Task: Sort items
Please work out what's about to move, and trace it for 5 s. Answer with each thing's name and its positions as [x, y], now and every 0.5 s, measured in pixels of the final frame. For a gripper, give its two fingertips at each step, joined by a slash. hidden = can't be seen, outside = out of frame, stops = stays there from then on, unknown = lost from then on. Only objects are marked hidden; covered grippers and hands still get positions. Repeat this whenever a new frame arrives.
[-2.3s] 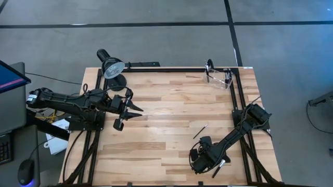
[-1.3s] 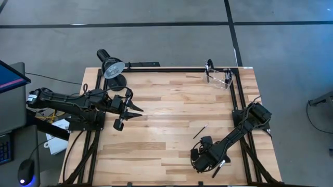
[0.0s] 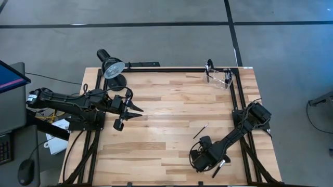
slim black makeup brush: hidden [206, 144] [197, 113] [199, 91] [204, 80] [208, 70] [210, 64] [210, 66] [210, 67] hidden hidden
robot's left gripper: [143, 111]/[142, 115] [143, 111]/[142, 115] [142, 111]/[141, 114] [143, 111]/[142, 115] [144, 107]/[144, 111] [146, 100]/[146, 103] [150, 94]/[150, 97] stops
robot's right gripper: [207, 154]/[207, 154] [204, 140]/[204, 140] [196, 110]/[196, 109] [199, 89]/[199, 89] [204, 77]/[204, 77] [211, 64]/[211, 64] [210, 63]/[210, 63] stops

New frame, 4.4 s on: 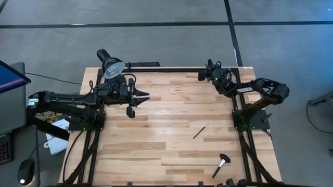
robot's left gripper: [150, 94]/[150, 98] [150, 94]/[150, 97] [149, 94]/[149, 97] [149, 94]/[149, 97] [149, 94]/[149, 97] [149, 94]/[149, 97] [145, 92]/[145, 95] [143, 91]/[143, 95] [141, 93]/[141, 96] [142, 99]/[141, 102] [141, 106]/[140, 109]
robot's right gripper: [207, 66]/[209, 66] [207, 66]/[209, 65] [207, 71]/[209, 71] [198, 92]/[199, 91] [195, 106]/[196, 105] [198, 126]/[200, 125] [207, 141]/[209, 141] [215, 157]/[217, 157] [218, 167]/[221, 166] [220, 164]/[226, 163] [219, 166]/[225, 165]

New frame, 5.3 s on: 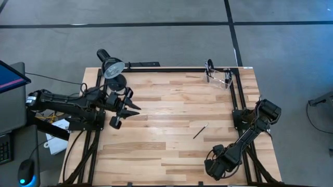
black fan makeup brush: hidden hidden hidden hidden [209, 142] [198, 119] [193, 97] [205, 84] [218, 82] [226, 80] [231, 76]
robot's left gripper: [141, 109]/[139, 112] [140, 111]/[139, 114] [141, 116]/[139, 120] [141, 116]/[139, 120] [141, 116]/[139, 119] [141, 115]/[139, 119] [141, 114]/[139, 117] [142, 104]/[142, 107] [144, 85]/[144, 88] [155, 84]/[155, 87] [154, 81]/[155, 84]
robot's right gripper: [219, 167]/[225, 166] [218, 168]/[223, 167] [218, 166]/[220, 165] [218, 164]/[219, 164] [208, 147]/[209, 147] [198, 117]/[199, 117] [191, 94]/[192, 93] [204, 84]/[205, 84] [216, 83]/[217, 82] [224, 81]/[225, 80] [229, 74]/[230, 74]

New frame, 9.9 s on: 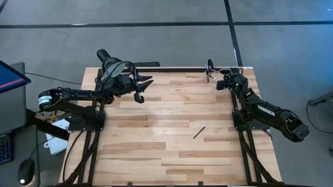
robot's left gripper: [152, 77]/[153, 80] [153, 79]/[153, 82] [159, 84]/[159, 87] [158, 82]/[159, 85] [155, 73]/[156, 76] [147, 69]/[148, 72] [135, 74]/[136, 77] [139, 82]/[139, 85] [141, 88]/[140, 91] [141, 91]/[141, 94] [141, 91]/[141, 94]
robot's right gripper: [223, 77]/[226, 76] [223, 76]/[226, 75] [218, 77]/[221, 76] [211, 82]/[214, 80] [201, 94]/[203, 93] [199, 117]/[202, 117] [201, 127]/[205, 127] [203, 127]/[207, 128] [204, 127]/[207, 128] [205, 129]/[207, 129] [206, 130]/[208, 130]

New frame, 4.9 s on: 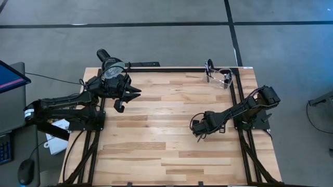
thin brush with silver tip: [203, 133] [205, 136] [208, 142] [207, 143] [200, 130] [203, 101] [207, 80] [209, 70] [208, 67] [207, 68] [207, 71]
robot's left gripper: [141, 91]/[141, 94] [141, 91]/[141, 94] [141, 91]/[141, 94] [141, 91]/[141, 94] [141, 91]/[141, 94] [141, 91]/[140, 94] [141, 91]/[141, 94] [149, 94]/[149, 97] [150, 94]/[149, 96] [149, 91]/[149, 94] [149, 91]/[149, 94]
robot's right gripper: [206, 130]/[208, 130] [206, 132]/[207, 132] [207, 136]/[208, 136] [208, 138]/[208, 138] [198, 125]/[198, 125] [199, 98]/[199, 98] [205, 81]/[205, 81] [207, 65]/[207, 65] [206, 62]/[206, 62] [204, 64]/[204, 64] [206, 67]/[206, 67]

